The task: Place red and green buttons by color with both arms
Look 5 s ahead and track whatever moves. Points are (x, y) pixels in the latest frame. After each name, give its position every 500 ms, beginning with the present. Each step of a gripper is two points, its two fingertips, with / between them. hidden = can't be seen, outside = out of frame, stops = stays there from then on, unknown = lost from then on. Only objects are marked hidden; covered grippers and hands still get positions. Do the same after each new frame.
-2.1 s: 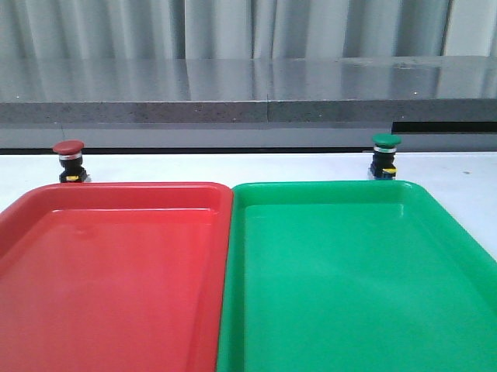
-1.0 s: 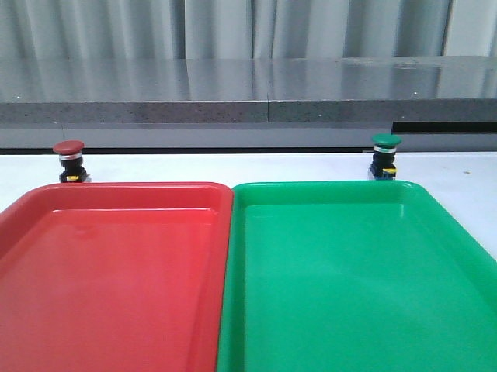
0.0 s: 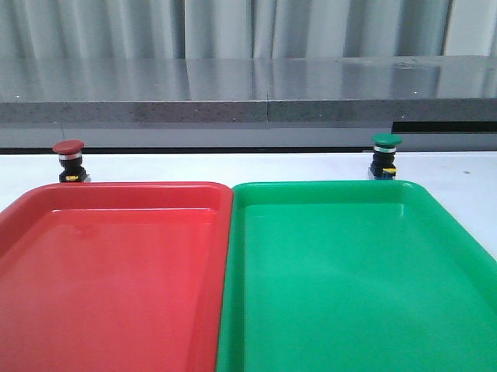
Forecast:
red push button: (71, 168) (71, 168) (71, 168) (71, 168) (71, 168) (71, 168) (72, 168) (71, 153) (69, 102) (92, 142) (100, 186)
robot's left gripper: outside outside outside (32, 88)/(85, 84) (56, 138)/(105, 135) (59, 162)/(106, 159) (69, 159)/(98, 157) (70, 149)/(93, 147) (56, 69)/(81, 63) (84, 138)/(111, 132) (96, 169)/(123, 163)

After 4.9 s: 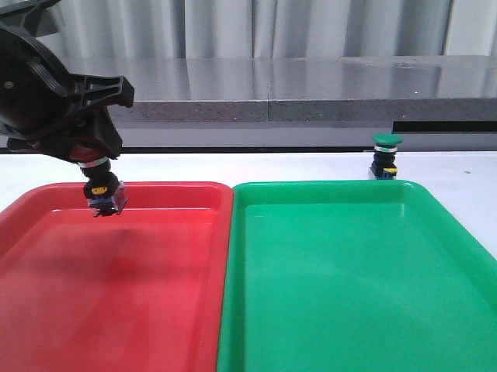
red push button: (99, 181) (103, 210) (99, 211) stops
robot's left gripper: (95, 164)/(122, 158) (100, 195)/(126, 189) (99, 195)/(127, 190) (100, 199)/(146, 190) (88, 173)/(135, 163) outside/(47, 15) outside outside outside outside outside

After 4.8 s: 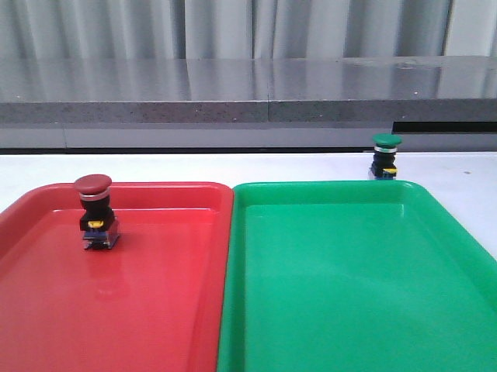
robot's right gripper: outside outside outside outside outside outside outside outside outside (416, 60)/(475, 67) (361, 112)/(409, 116)

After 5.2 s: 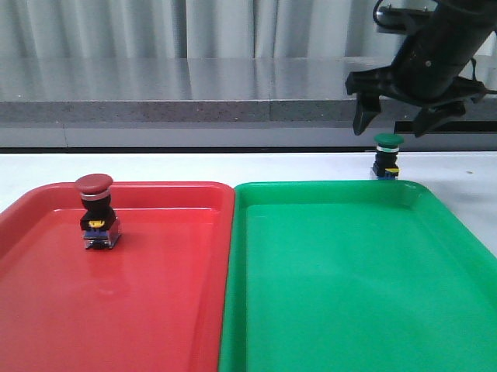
green push button: (384, 161) (384, 161) (385, 158) (359, 156) (332, 154) (347, 205) stops
robot's right gripper: (358, 136)/(404, 140) (364, 148)/(394, 150) (367, 142)/(394, 144) (348, 100)/(376, 102) (312, 137)/(342, 141) (329, 187)/(360, 192) (318, 189)/(374, 197) (325, 83)/(384, 95) outside outside outside

